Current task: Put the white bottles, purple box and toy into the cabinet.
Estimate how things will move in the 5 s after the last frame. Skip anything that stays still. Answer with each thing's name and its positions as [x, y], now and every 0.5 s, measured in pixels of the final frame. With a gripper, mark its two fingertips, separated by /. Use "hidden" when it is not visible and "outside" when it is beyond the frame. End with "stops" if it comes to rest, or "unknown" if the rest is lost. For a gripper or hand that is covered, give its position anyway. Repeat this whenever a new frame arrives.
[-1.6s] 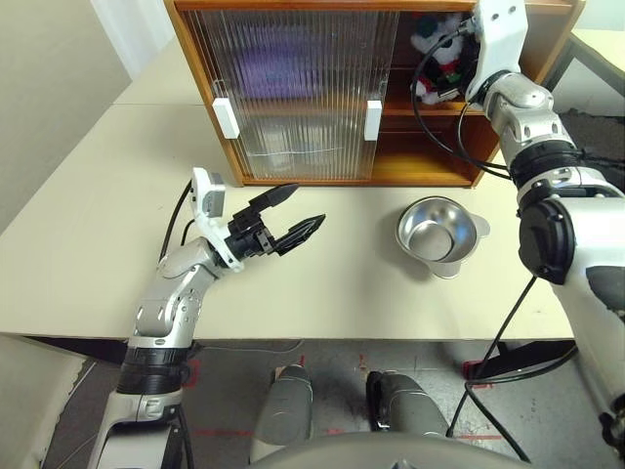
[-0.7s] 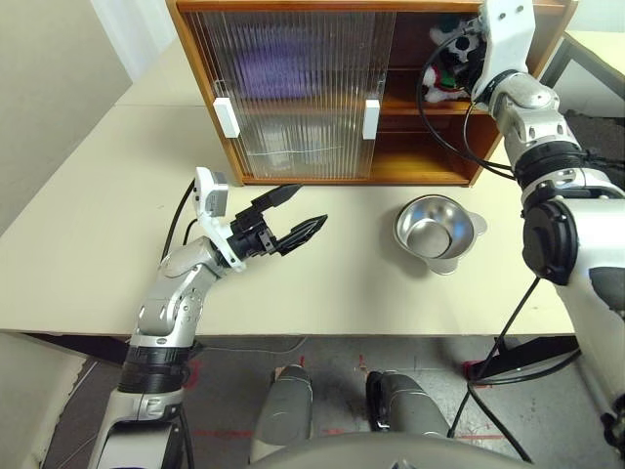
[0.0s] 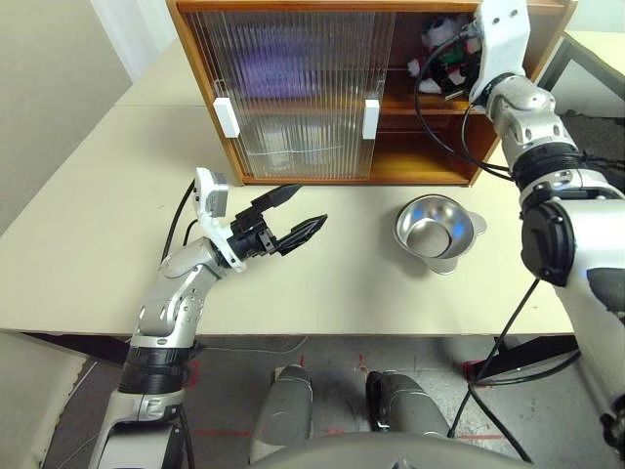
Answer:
white plush toy in red and green outfit: [443, 58] [431, 60] [419, 63] [409, 64] [410, 62] [416, 59] [422, 59] [420, 59] stops
steel bowl with handles: [436, 231] [429, 229] [423, 227] [417, 226] [418, 227] [424, 231] [427, 232] [426, 231] [425, 230] [425, 222] [417, 192]
ribbed glass sliding door with white handle: [303, 92] [296, 94] [289, 97] stops
right gripper: [430, 68]/[473, 53] [439, 83]/[483, 66] [448, 97]/[494, 80] [470, 123]/[510, 120] [492, 150]/[500, 175] [489, 179]/[484, 207] [476, 204]/[472, 232] [471, 209]/[468, 223] [468, 211]/[466, 216] [468, 202]/[468, 207] [463, 167]/[462, 172]

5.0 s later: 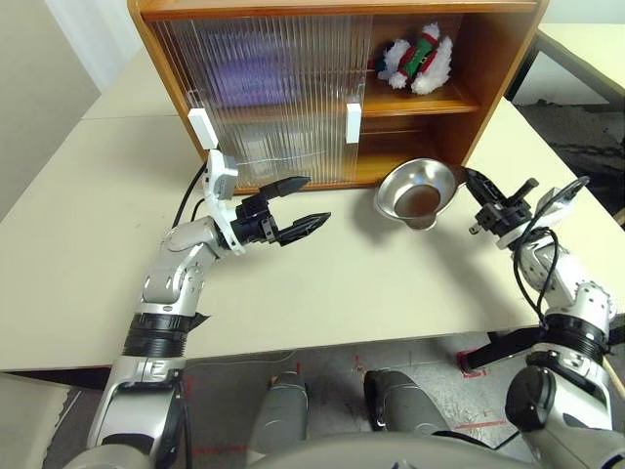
white plush toy in red and green outfit: [416, 62] [415, 60] [416, 59] [423, 59] [429, 60] [430, 61] [423, 61] [416, 61] [407, 61] [412, 61] [420, 61]
steel bowl with handles: [417, 192] [413, 166] [407, 145] [400, 141] [401, 145] [400, 147] [395, 148] [390, 149] [385, 149] [388, 150] [394, 150]
left gripper: [311, 178]/[331, 213] [306, 179]/[327, 215] [301, 180]/[323, 216] [293, 178]/[316, 214] [290, 177]/[312, 212] [290, 176]/[312, 211] [294, 175]/[316, 211] [298, 175]/[321, 210] stops
right gripper: [463, 167]/[462, 172] [461, 152]/[458, 158] [456, 141]/[453, 146] [447, 140]/[443, 145] [449, 143]/[444, 149] [445, 147]/[441, 158] [436, 159]/[432, 169] [426, 171]/[423, 179] [398, 195]/[391, 202] [386, 199]/[376, 204] [374, 178]/[371, 181]

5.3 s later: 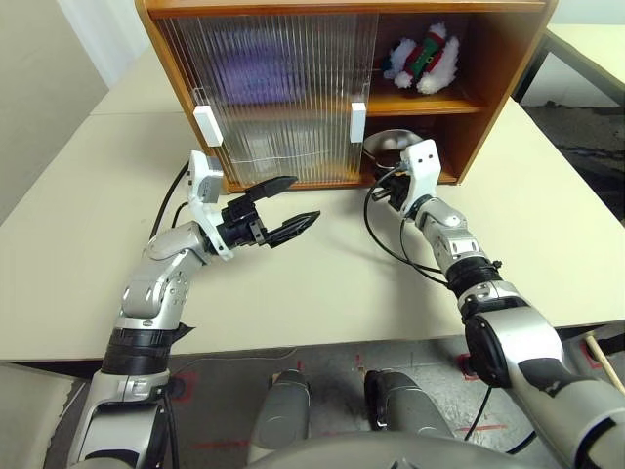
ribbed glass sliding door with white handle: [290, 95] [290, 95] [291, 95] [293, 94] [289, 95] [283, 97] [287, 95] [291, 94] [292, 94] [296, 94] [314, 94]
left gripper: [298, 178]/[320, 211] [295, 177]/[318, 210] [293, 175]/[316, 209] [293, 173]/[316, 207] [295, 172]/[318, 206] [298, 171]/[320, 205] [291, 173]/[315, 207] stops
right gripper: [379, 162]/[375, 165] [384, 159]/[380, 161] [388, 155]/[384, 158] [390, 153]/[386, 156] [385, 158]/[381, 161] [377, 165]/[373, 168] [346, 145]/[342, 148] [326, 121]/[321, 124] [336, 121]/[331, 123] [348, 120]/[343, 122] [367, 120]/[362, 122]

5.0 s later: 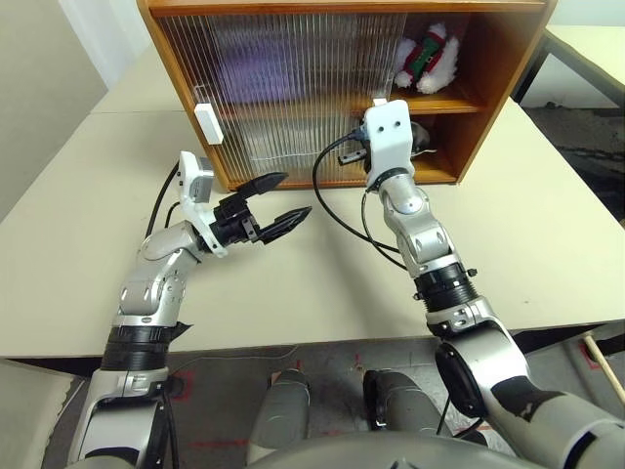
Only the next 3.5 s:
white plush toy in red and green outfit: [423, 61] [421, 61] [421, 61] [418, 61] [419, 61] [414, 62] stops
ribbed glass sliding door with white handle: [314, 94] [344, 93] [378, 93] [402, 92] [423, 92] [418, 92] stops
left gripper: [289, 174]/[312, 207] [290, 174]/[313, 207] [290, 174]/[313, 207] [291, 173]/[314, 206] [293, 174]/[316, 208] [294, 173]/[317, 207] [265, 180]/[290, 210] [153, 190]/[191, 198]
right gripper: [367, 120]/[362, 122] [395, 119]/[391, 121] [428, 119]/[423, 121] [450, 119]/[445, 121] [468, 120]/[463, 122] [459, 137]/[463, 137] [480, 170]/[514, 171] [487, 185]/[535, 182]

